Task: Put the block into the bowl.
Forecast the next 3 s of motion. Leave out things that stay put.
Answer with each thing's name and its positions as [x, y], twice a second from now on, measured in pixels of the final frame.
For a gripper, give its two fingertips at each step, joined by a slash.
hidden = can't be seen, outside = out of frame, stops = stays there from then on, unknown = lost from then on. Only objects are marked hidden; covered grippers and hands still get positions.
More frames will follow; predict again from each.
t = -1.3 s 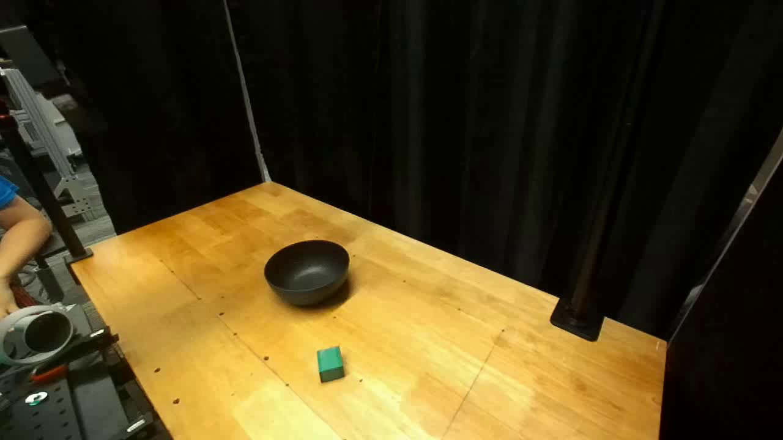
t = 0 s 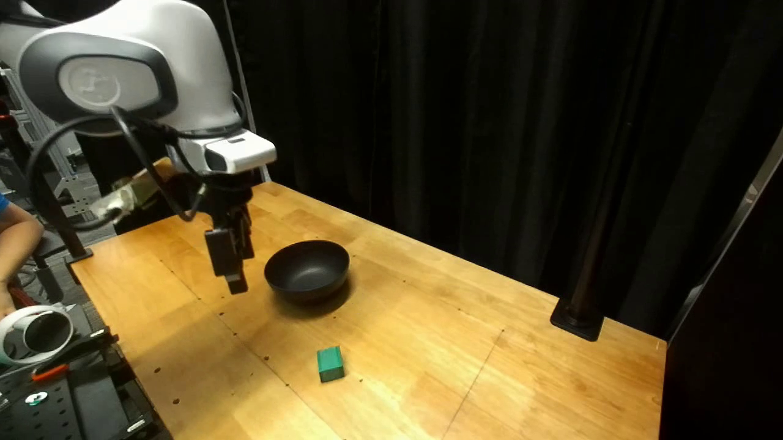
green block: [330, 364] [330, 364] [336, 362] [341, 364] [346, 359] [339, 322] [327, 274]
black robot gripper: [239, 292]/[248, 257] [296, 349]/[307, 311] [325, 372]/[339, 335] [329, 379]/[346, 340] [334, 374]/[345, 347] [326, 337]/[335, 316] [314, 289]/[322, 270]

